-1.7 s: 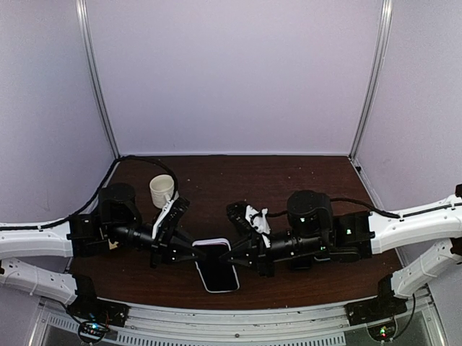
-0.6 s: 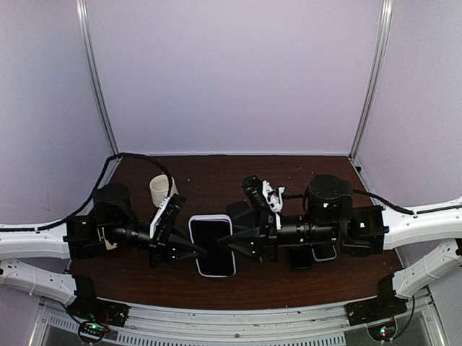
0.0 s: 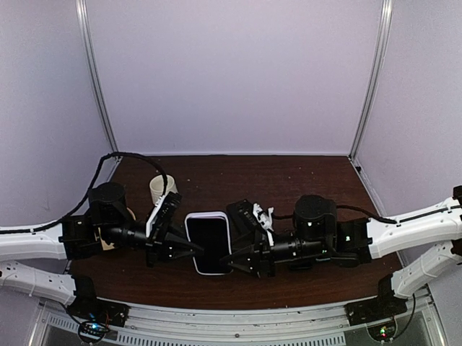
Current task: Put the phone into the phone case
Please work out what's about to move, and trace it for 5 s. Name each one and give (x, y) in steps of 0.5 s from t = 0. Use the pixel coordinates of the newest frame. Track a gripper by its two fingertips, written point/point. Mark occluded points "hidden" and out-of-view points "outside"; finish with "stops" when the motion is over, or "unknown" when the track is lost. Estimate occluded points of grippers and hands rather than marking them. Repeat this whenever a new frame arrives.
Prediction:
phone in lavender case: (209, 244) (209, 243) (209, 242) (210, 242) (218, 246) (222, 250) (224, 253) stops
larger black phone: (244, 219) (244, 219) (244, 219) (244, 219) (244, 219) (244, 219) (244, 219) (244, 219) (244, 219) (244, 219) (254, 228)
left gripper: (204, 250)/(201, 254) (204, 250)/(201, 254) (204, 249)/(201, 253) (205, 249)/(202, 253) (198, 238)/(186, 251) (190, 230)/(170, 249) stops
right gripper: (220, 260)/(224, 264) (222, 255)/(226, 258) (223, 249)/(228, 253) (225, 244)/(229, 249) (229, 244)/(232, 248) (229, 243)/(233, 248) (234, 247)/(238, 253) (235, 233)/(239, 244) (230, 209)/(236, 225) (227, 208)/(235, 225) (237, 216)/(243, 234)

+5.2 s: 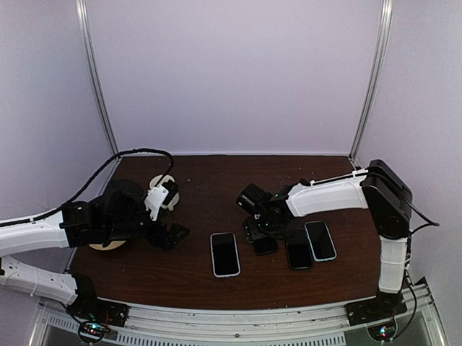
larger black phone: (262, 235) (263, 253) stops
left gripper: (190, 230)/(170, 249) (193, 246)/(175, 259) (201, 253)/(187, 264) (211, 248)/(198, 259) (216, 246)/(203, 257) stops
right gripper: (245, 223)/(250, 242) (248, 246)/(250, 262) (244, 243)/(246, 260) (272, 223)/(275, 242) (302, 228)/(305, 247) (307, 225)/(311, 243) stops

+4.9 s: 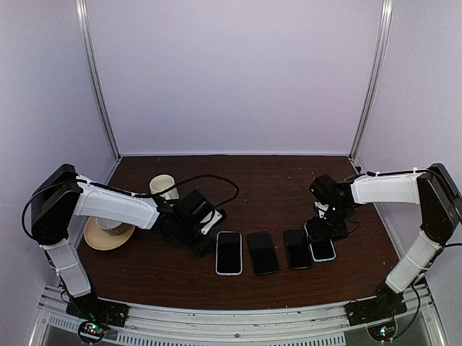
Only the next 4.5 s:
phone in lavender case: (229, 253) (229, 253) (229, 253) (229, 253) (238, 252) (247, 251) (252, 250) stops
larger black phone: (263, 253) (263, 253) (263, 253) (263, 253) (266, 252) (273, 252) (277, 252) stops
left gripper: (216, 247)/(202, 257) (216, 247)/(202, 258) (216, 247)/(202, 258) (216, 249)/(203, 260) (225, 249)/(212, 260) (234, 248)/(221, 258) (230, 236)/(215, 247) (202, 214)/(187, 228) (157, 201)/(151, 219) (127, 192)/(127, 213)
right gripper: (307, 224)/(312, 241) (315, 231)/(319, 249) (300, 224)/(305, 242) (274, 234)/(280, 252) (276, 232)/(282, 252) (291, 229)/(297, 249) (300, 222)/(305, 243) (308, 212)/(311, 233) (330, 204)/(332, 223) (345, 198)/(346, 217)

